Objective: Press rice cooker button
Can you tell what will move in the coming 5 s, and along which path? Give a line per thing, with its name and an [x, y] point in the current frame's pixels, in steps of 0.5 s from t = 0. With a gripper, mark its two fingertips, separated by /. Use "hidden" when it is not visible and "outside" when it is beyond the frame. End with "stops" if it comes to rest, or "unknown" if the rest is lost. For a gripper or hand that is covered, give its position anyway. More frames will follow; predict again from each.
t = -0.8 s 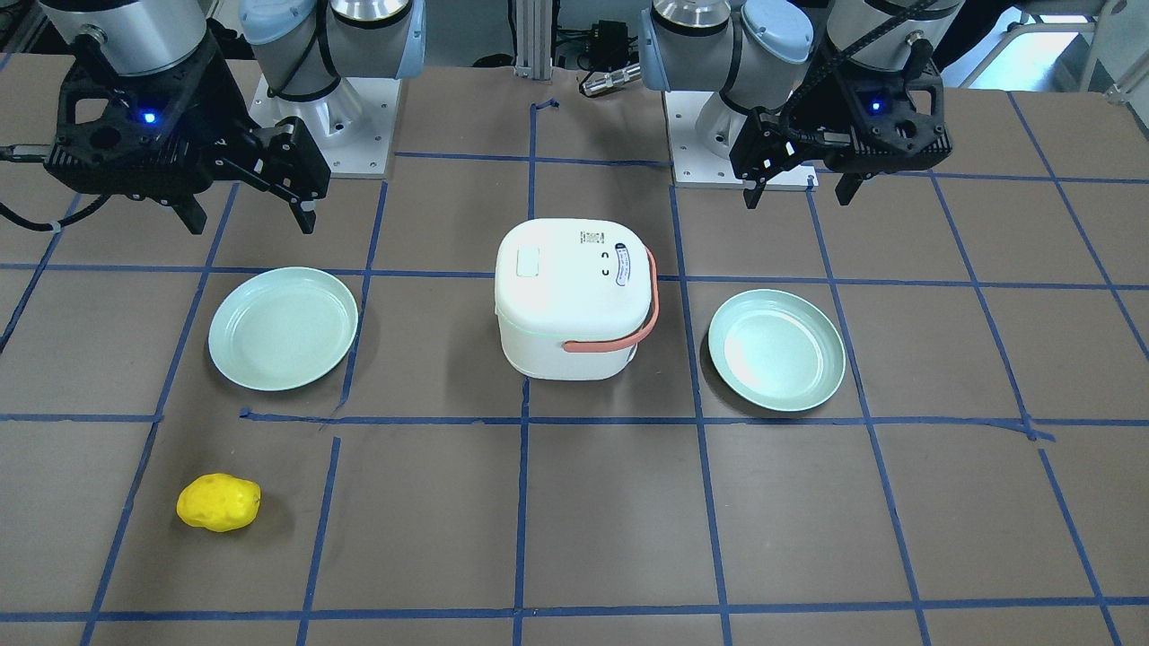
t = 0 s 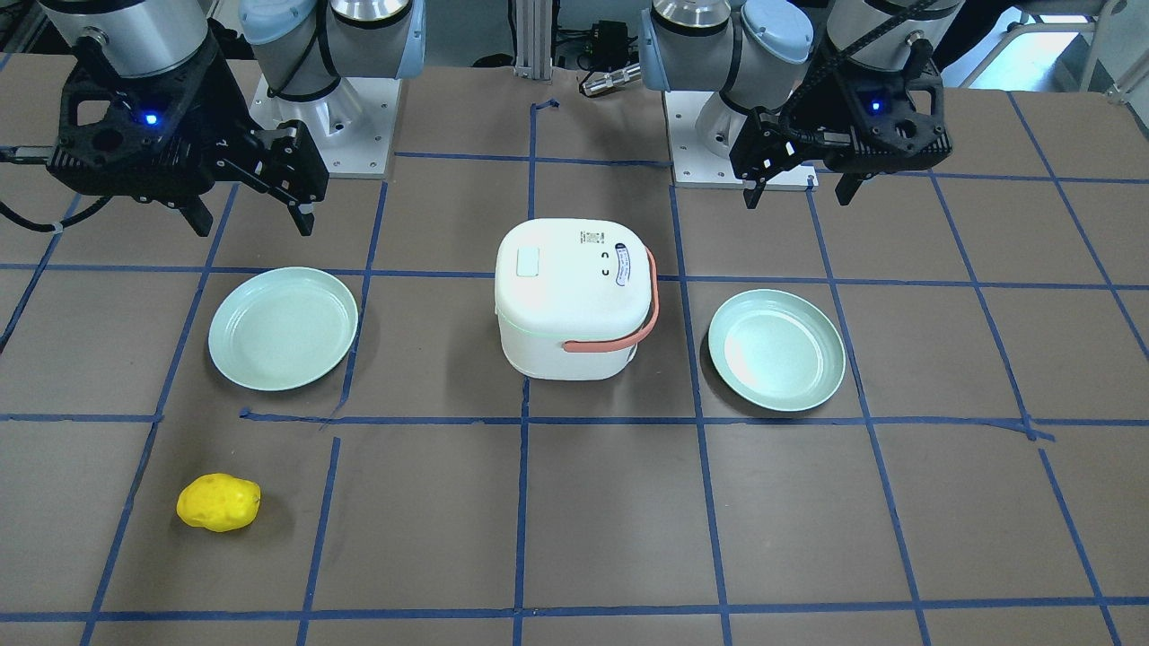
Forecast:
robot's right gripper: [307, 227]/[207, 227] [316, 221]/[267, 224] [374, 206]/[374, 206] [435, 201]/[435, 201] [475, 206]/[475, 206] [513, 224]/[513, 224] [521, 246]/[520, 246] [518, 253]/[518, 253] [520, 256]/[520, 256] [525, 265]/[524, 265] [521, 266]/[521, 266]

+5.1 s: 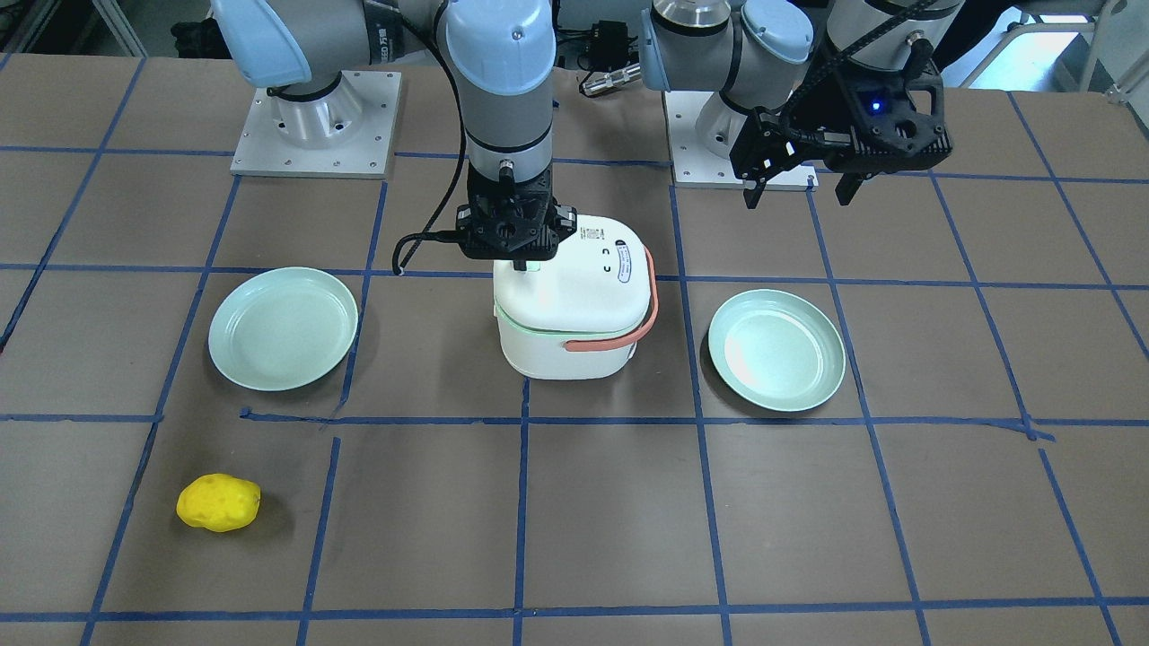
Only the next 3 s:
white rice cooker lid: [573, 271] [600, 254] [628, 236] [650, 222] stops
robot's right gripper: [519, 265]/[518, 265] [491, 261]/[436, 256] [392, 233]/[294, 231] [305, 220]/[198, 225] [288, 219]/[179, 222] [285, 229]/[177, 228] [286, 229]/[178, 227]

